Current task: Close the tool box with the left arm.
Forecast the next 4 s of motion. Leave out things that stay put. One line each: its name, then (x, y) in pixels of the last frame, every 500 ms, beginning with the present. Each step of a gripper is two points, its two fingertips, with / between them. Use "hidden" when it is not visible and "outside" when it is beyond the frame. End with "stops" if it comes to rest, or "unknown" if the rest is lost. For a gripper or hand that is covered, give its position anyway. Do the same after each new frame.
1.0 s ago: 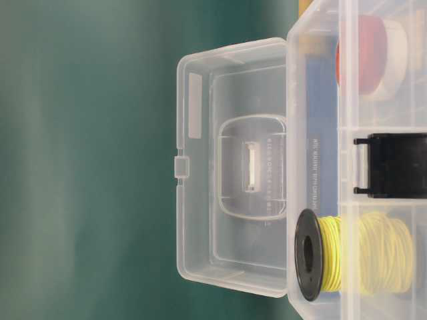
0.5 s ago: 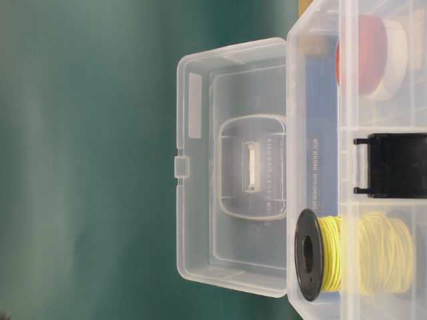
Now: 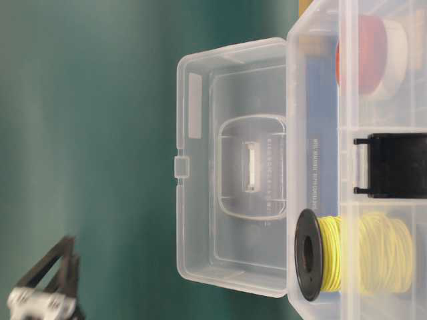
clear plastic toolbox lid: (234, 167) (234, 167) (227, 167) (220, 167) (214, 164) (260, 161) (291, 161) stops
black robot gripper: (70, 236)/(75, 239) (162, 190)/(167, 194) (160, 192)/(165, 197) (157, 194)/(163, 200) (165, 210)/(171, 217) (172, 254)/(177, 265) outside outside outside

